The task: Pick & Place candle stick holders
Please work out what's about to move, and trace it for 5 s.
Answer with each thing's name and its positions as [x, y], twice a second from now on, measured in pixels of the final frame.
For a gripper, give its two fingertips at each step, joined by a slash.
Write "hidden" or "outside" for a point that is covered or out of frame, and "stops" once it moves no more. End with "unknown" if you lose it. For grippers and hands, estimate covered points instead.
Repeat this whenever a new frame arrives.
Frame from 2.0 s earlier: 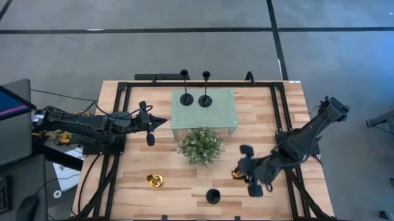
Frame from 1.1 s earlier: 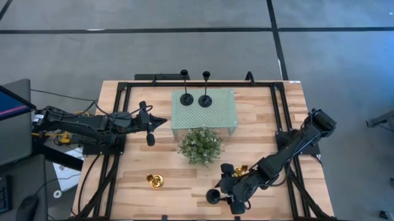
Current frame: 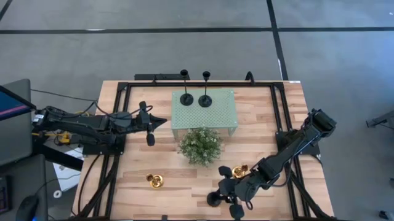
black candlestick holder: [214, 198] [207, 183] [204, 181] [204, 184] [204, 183] [204, 182] [204, 182] [204, 182] [204, 182] [204, 184] [211, 179]
robot's right gripper: [214, 200]/[213, 198] [214, 192]/[214, 192] [213, 187]/[213, 187] [213, 184]/[213, 184] [217, 176]/[217, 176] [218, 178]/[218, 178] [220, 180]/[220, 180] [213, 183]/[211, 175] [204, 187]/[202, 175] [202, 183]/[201, 179] [207, 178]/[207, 178]

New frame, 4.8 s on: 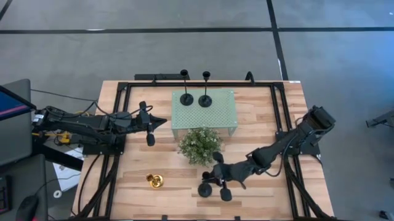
black candlestick holder: [205, 185] [220, 168] [230, 119] [221, 95] [224, 80] [224, 82] [224, 83] [224, 83] stops
robot's right gripper: [202, 181]/[202, 181] [222, 160]/[222, 160] [236, 110]/[236, 110] [219, 82]/[219, 82] [223, 70]/[223, 70] [221, 72]/[221, 72] [221, 73]/[221, 73] [221, 74]/[221, 74] [221, 75]/[221, 74] stops

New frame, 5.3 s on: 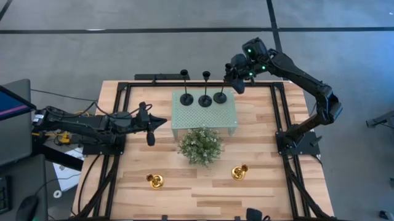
robot's left gripper: [166, 120]/[166, 120] [166, 120]/[166, 120] [166, 120]/[166, 120] [169, 122]/[169, 122] [169, 122]/[169, 122] [169, 122]/[169, 122] [170, 118]/[170, 119] [175, 110]/[176, 110] stops
robot's right gripper: [224, 80]/[224, 78] [223, 84]/[224, 77] [234, 85]/[235, 79] [237, 95]/[238, 92] [233, 97]/[233, 95] [227, 103]/[227, 101] [223, 100]/[224, 98] [224, 96]/[225, 94] [225, 92]/[226, 90] [219, 90]/[220, 88] [215, 90]/[217, 88]

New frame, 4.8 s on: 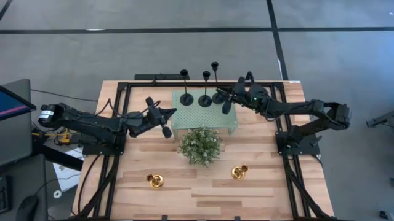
robot's right gripper: [216, 89]/[217, 87] [216, 92]/[217, 90] [222, 92]/[223, 90] [224, 95]/[225, 92] [221, 94]/[226, 86] [217, 91]/[220, 85] [217, 87]/[217, 86] stops

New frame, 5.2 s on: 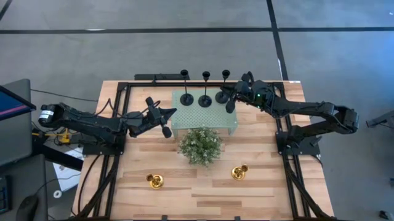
robot's left gripper: [176, 109]/[176, 109] [176, 109]/[176, 109] [176, 109]/[176, 109] [176, 109]/[176, 109] [180, 126]/[180, 126] [175, 155]/[175, 155] [172, 164]/[172, 165] stops
robot's right gripper: [220, 87]/[220, 87] [220, 88]/[220, 86] [226, 92]/[229, 87] [225, 106]/[225, 103] [224, 126]/[224, 126] [229, 144]/[229, 144] [248, 157]/[248, 157] [257, 168]/[257, 168] [262, 169]/[262, 169] [254, 170]/[254, 169] [244, 177]/[244, 168]

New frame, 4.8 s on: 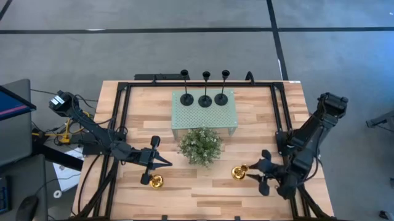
gold candlestick holder: [239, 172] [239, 172] [239, 172] [238, 174] [235, 168] [231, 162] [218, 135] [208, 115] [210, 110] [214, 108] [217, 106]
robot's left gripper: [172, 164]/[172, 165] [172, 164]/[172, 165] [172, 164]/[172, 165] [172, 164]/[172, 165] [172, 164]/[172, 165] [172, 164]/[172, 165] [172, 164]/[172, 165] [172, 162]/[172, 162] [176, 143]/[176, 143] [177, 138]/[177, 138] [177, 138]/[177, 138]
robot's right gripper: [246, 174]/[247, 168] [242, 175]/[243, 167] [239, 174]/[240, 169] [239, 172]/[239, 172] [236, 175]/[236, 175] [234, 164]/[234, 164] [221, 134]/[221, 134] [208, 111]/[208, 111] [214, 102]/[214, 102] [216, 105]/[216, 105] [217, 105]/[217, 105]

